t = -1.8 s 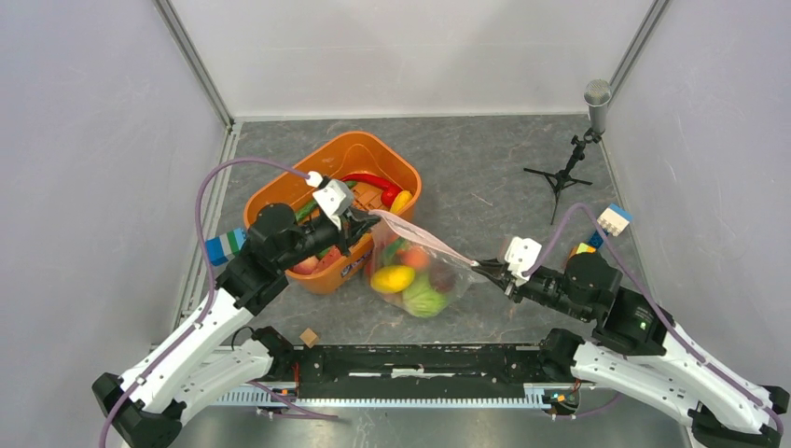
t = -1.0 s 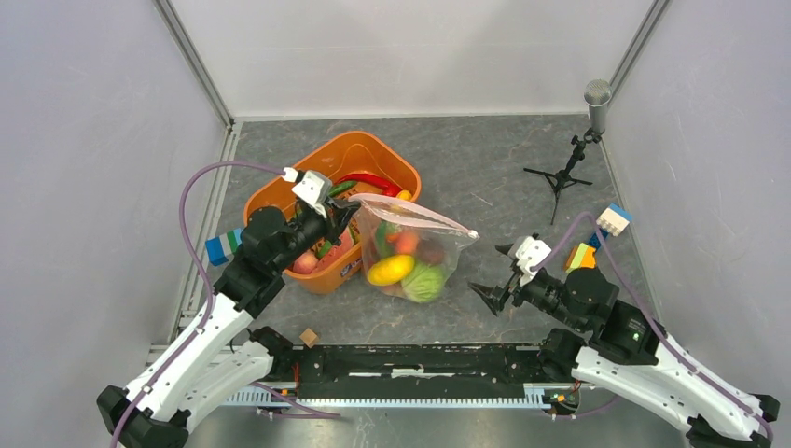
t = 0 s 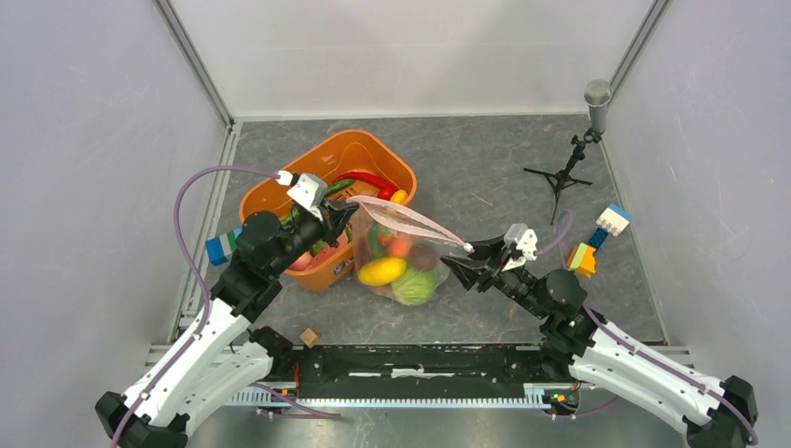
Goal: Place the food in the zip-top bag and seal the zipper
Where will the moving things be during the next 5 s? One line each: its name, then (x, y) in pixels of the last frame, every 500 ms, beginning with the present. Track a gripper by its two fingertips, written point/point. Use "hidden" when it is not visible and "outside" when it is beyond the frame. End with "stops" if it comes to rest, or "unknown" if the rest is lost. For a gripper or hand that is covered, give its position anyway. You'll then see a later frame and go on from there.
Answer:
clear zip-top bag of toy food with pink zipper: (403, 254) (403, 254) (397, 263) (397, 266) (397, 267) (397, 267) (399, 269) (402, 270) (402, 269) (406, 268) (419, 265)
robot's left gripper: (357, 202)/(357, 202) (352, 199)/(357, 202) (360, 165)/(378, 208) (452, 232)/(450, 272) (457, 238)/(457, 259) (458, 247)/(458, 262) (456, 251)/(456, 253) (435, 250)/(435, 252) (438, 252)/(438, 254) (436, 248)/(436, 250) (397, 240)/(397, 242)
robot's right gripper: (441, 255)/(451, 243) (445, 248)/(445, 248) (438, 250)/(438, 250) (434, 253)/(434, 253) (435, 253)/(435, 253) (435, 253)/(435, 253) (436, 253)/(436, 253) (442, 250)/(442, 250) (433, 257)/(442, 234) (438, 245)/(438, 245) (456, 235)/(456, 235)

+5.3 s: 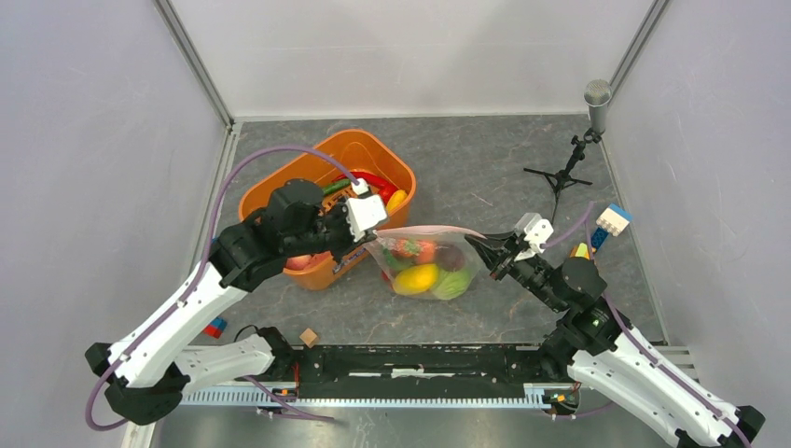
robot's left gripper: (374, 232)/(375, 234) (369, 232)/(369, 234) (379, 227)/(386, 247) (359, 221)/(375, 257) (378, 235)/(388, 253) (393, 238)/(393, 238) (392, 233)/(392, 233) stops
robot's right gripper: (468, 232)/(468, 232) (470, 232)/(470, 232) (463, 230)/(463, 230) (471, 229)/(471, 229) (473, 230)/(473, 230) (473, 230)/(473, 230) (453, 234)/(478, 197) (398, 249)/(404, 219) (387, 233)/(390, 217) (392, 225)/(392, 225) (414, 229)/(414, 229)

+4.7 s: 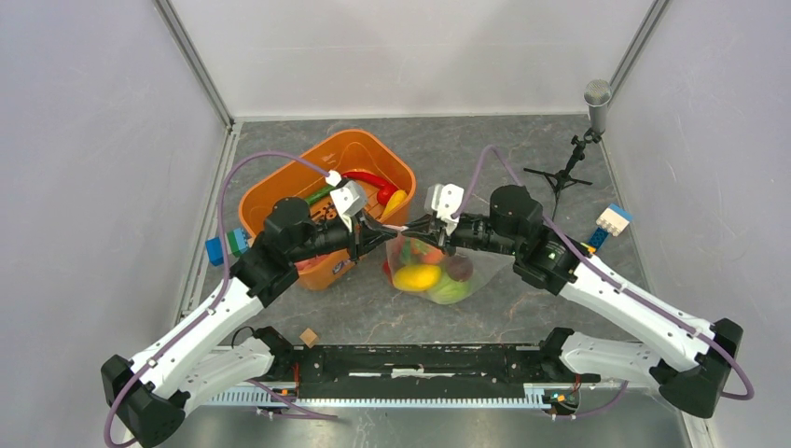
clear zip-top bag of toy food with pink zipper: (439, 261) (433, 262) (431, 262) (429, 262) (426, 259) (426, 256) (425, 255) (415, 247) (416, 246) (414, 247) (410, 253)
robot's left gripper: (396, 230)/(396, 230) (393, 230)/(393, 230) (391, 228)/(391, 228) (390, 227)/(390, 227) (379, 219)/(379, 219) (377, 217)/(377, 217) (376, 215)/(376, 215) (368, 207)/(368, 207) (368, 207)/(368, 207) (363, 206)/(370, 209) (373, 169)/(392, 207)
robot's right gripper: (405, 227)/(405, 227) (422, 232)/(422, 232) (438, 237)/(438, 237) (446, 240)/(446, 240) (479, 242)/(479, 242) (496, 254)/(496, 254) (494, 253)/(494, 253) (458, 264)/(484, 236) (461, 250)/(472, 240) (461, 243)/(461, 243) (450, 246)/(450, 246)

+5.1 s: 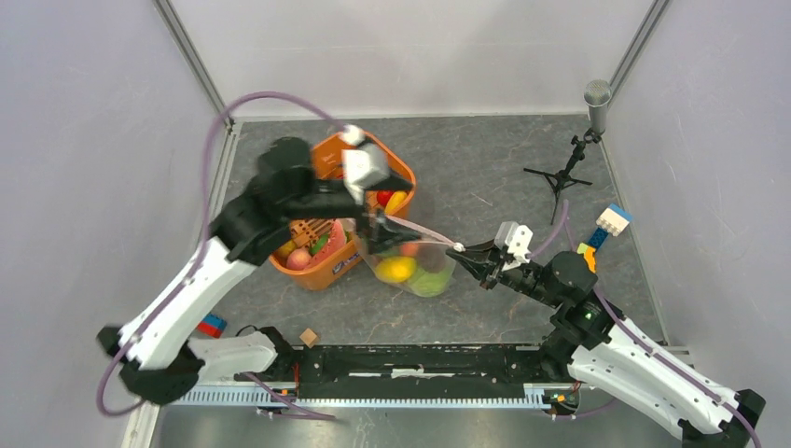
robot's left gripper: (416, 190)/(423, 234) (455, 243)/(453, 269) (458, 253)/(458, 254) (458, 250)/(458, 256) (456, 252)/(456, 256) (456, 255)/(456, 255) (457, 256)/(457, 257) (452, 252)/(452, 253) (415, 232)/(415, 233) (386, 220)/(386, 222) (363, 215)/(364, 216)

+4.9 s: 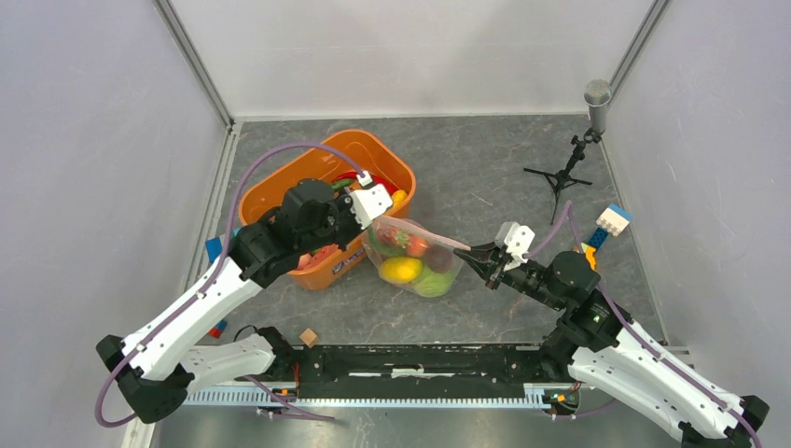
clear zip-top bag of toy food with pink zipper: (413, 255) (413, 255) (417, 252) (455, 230) (461, 245) (446, 279) (448, 285) (450, 287) stops
robot's left gripper: (366, 216)/(366, 217) (353, 211)/(354, 212) (329, 190)/(357, 220) (329, 178)/(362, 208) (329, 175)/(363, 201) (335, 178)/(368, 206) (377, 209)/(395, 244) (381, 222)/(396, 257) (381, 224)/(395, 259) (371, 216)/(391, 249) (351, 199)/(381, 221)
robot's right gripper: (456, 247)/(456, 247) (456, 247)/(456, 247) (460, 238)/(460, 238) (487, 192)/(487, 192) (456, 234)/(456, 234) (448, 308)/(448, 308) (448, 319)/(448, 319) (450, 334)/(447, 312) (451, 341)/(445, 308) (442, 286)/(450, 261) (451, 241)/(481, 216)

